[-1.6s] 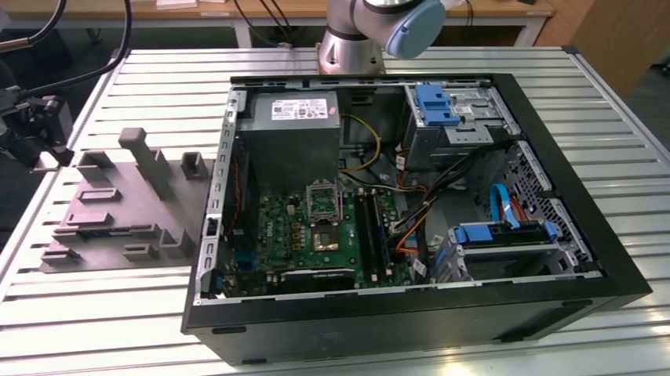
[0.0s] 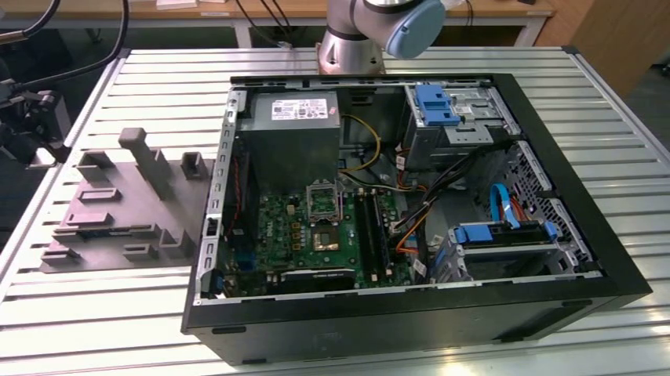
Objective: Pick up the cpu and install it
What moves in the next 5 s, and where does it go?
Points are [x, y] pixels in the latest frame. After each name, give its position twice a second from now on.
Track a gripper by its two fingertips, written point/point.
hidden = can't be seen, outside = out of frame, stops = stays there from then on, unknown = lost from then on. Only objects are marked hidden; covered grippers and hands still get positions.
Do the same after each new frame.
small square silver CPU: [42, 159] [41, 158] [39, 156] [38, 155] [37, 154] [35, 151] [32, 148] [30, 146] stops
gripper: [64, 167]/[35, 169] [64, 166]/[34, 168] [63, 165]/[33, 167] [61, 164]/[32, 166] [60, 162]/[30, 164] [57, 160]/[27, 162] [55, 157]/[24, 159] [52, 155]/[22, 157] stops

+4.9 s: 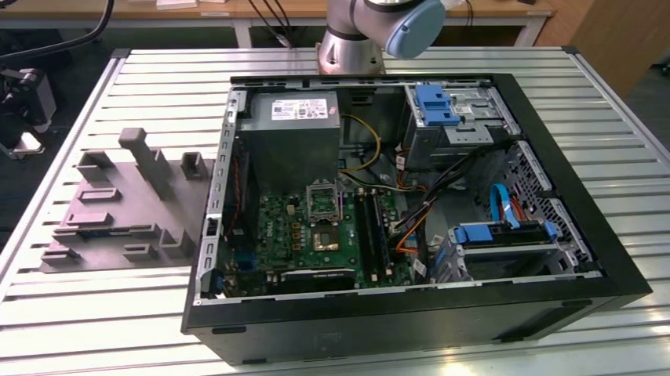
small square silver CPU: [27, 144] [24, 141] [20, 138] [17, 134] [14, 131] [11, 128] [8, 124] [5, 121] stops
gripper: [50, 153]/[20, 155] [48, 150]/[17, 152] [45, 147]/[13, 149] [41, 144]/[10, 145] [38, 140]/[6, 142] [35, 138]/[3, 139] [33, 135]/outside [30, 132]/outside [26, 128]/outside stops

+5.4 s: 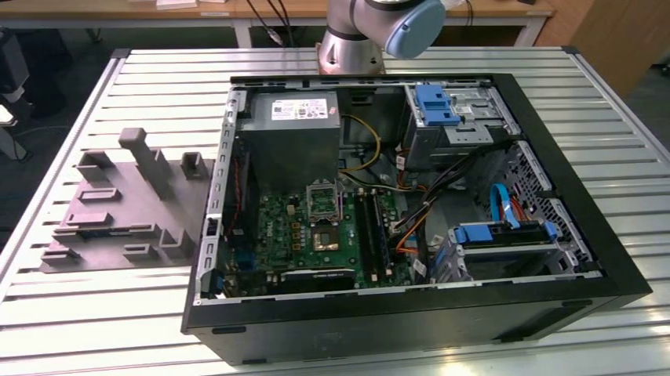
small square silver CPU: [2, 116] [2, 116] [3, 116] [4, 116] [8, 116] [11, 116] [13, 116] [15, 116] [16, 116] stops
gripper: [24, 126]/outside [25, 126]/outside [26, 126]/outside [27, 126]/outside [34, 125]/[0, 127] [35, 125]/[1, 127] [36, 125]/[2, 127] [37, 125]/[3, 127] [40, 125]/[7, 127] stops

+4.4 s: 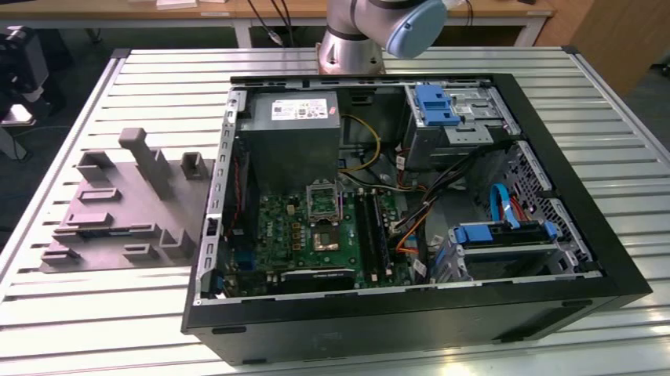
small square silver CPU: [18, 116] [20, 116] [21, 116] [23, 116] [25, 116] [26, 116] [27, 116] [28, 116] [32, 115] [37, 115] [43, 115]
gripper: [42, 125]/[8, 127] [44, 125]/[10, 127] [45, 125]/[12, 126] [47, 125]/[13, 126] [48, 125]/[15, 126] [50, 125]/[16, 126] [51, 125]/[17, 126] [52, 124]/[19, 126] [55, 124]/[21, 126] [59, 124]/[25, 126] [65, 124]/[32, 125]

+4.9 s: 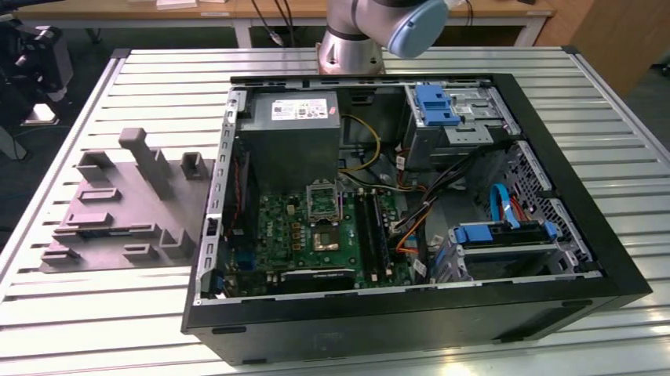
small square silver CPU: [41, 115] [50, 115] [56, 115] [61, 114] [59, 112] [58, 111] [59, 110] [64, 110] [68, 110] [72, 109] [77, 109]
gripper: [64, 124]/[30, 125] [71, 123]/[38, 125] [81, 123]/[48, 124] [83, 123]/[50, 124] [82, 122]/[49, 123] [80, 118]/[46, 120] [80, 118]/[46, 120] [84, 118]/[51, 119] [91, 117]/[57, 119] [95, 117]/[62, 119] [100, 117]/[67, 118]

